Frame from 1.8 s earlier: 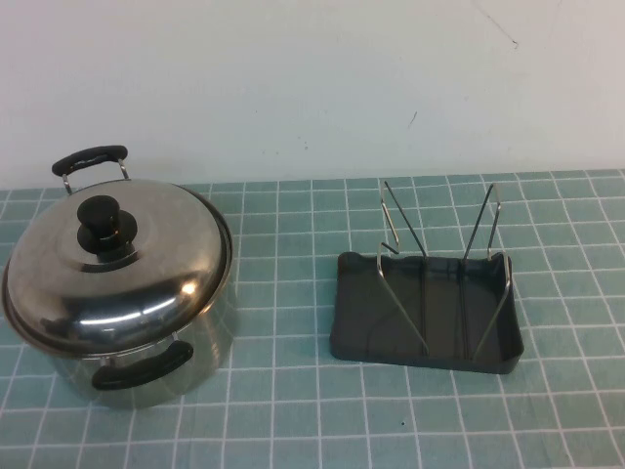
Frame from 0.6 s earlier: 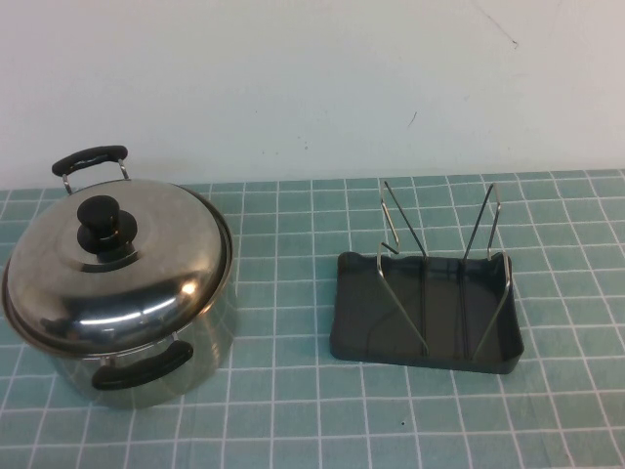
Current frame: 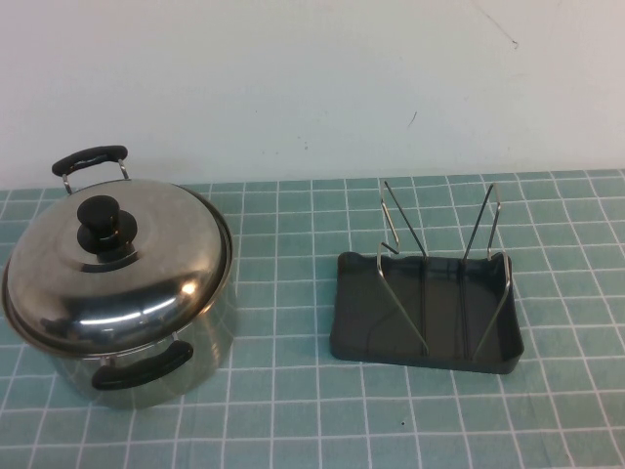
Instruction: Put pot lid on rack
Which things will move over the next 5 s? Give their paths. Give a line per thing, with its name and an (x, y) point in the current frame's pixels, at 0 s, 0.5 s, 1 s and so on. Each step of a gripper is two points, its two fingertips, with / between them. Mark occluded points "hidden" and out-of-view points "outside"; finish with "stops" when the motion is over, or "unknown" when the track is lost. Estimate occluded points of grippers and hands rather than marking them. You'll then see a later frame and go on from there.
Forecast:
steel pot lid with black knob: (115, 266) (115, 266) (115, 266) (115, 266) (115, 266) (115, 266) (115, 266) (115, 266) (115, 266) (115, 266) (114, 203)
robot's left gripper: outside outside outside outside outside outside outside (58, 178)/(58, 178) (90, 183)/(146, 202) (84, 203)/(130, 208) (92, 153)/(122, 156)

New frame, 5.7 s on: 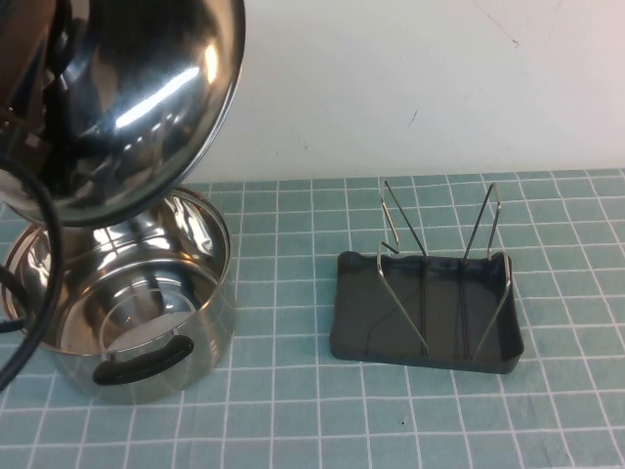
steel pot lid with black knob: (112, 93) (61, 88) (19, 78) (47, 96) (74, 114) (99, 97) (201, 37) (355, 56) (411, 134) (448, 144) (439, 185)
robot's left gripper: outside outside outside outside outside outside outside outside (54, 349)/(55, 349) (57, 356)/(58, 356) (44, 351)/(45, 351)
robot's right gripper: outside (492, 284)/(492, 284) (365, 192)/(346, 134) outside (0, 2)/outside outside/(9, 5) outside outside (387, 121)/(399, 114) (464, 124)/(476, 123) (424, 159)/(434, 159)

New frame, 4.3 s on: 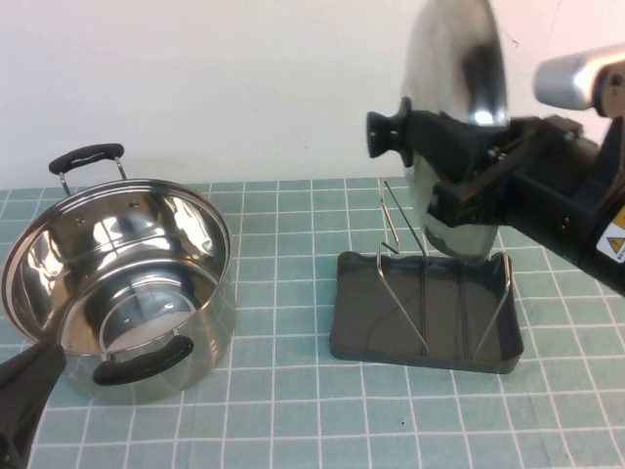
steel pot lid with black knob: (452, 127) (443, 169) (428, 211) (436, 239) (443, 240) (438, 240) stops
robot's left gripper: (56, 353)/(57, 354) (52, 353)/(53, 353) (44, 350)/(44, 351) (45, 352)/(45, 352) (44, 356)/(44, 356) (42, 355)/(42, 356) (40, 355)/(40, 355) (44, 372)/(44, 372) outside (43, 426)/(43, 426) outside
robot's right gripper: (437, 97)/(449, 94) (441, 150)/(451, 150) (402, 197)/(413, 195) (390, 222)/(427, 209) (436, 142)/(493, 121) (511, 68)/(530, 55) outside outside outside outside outside

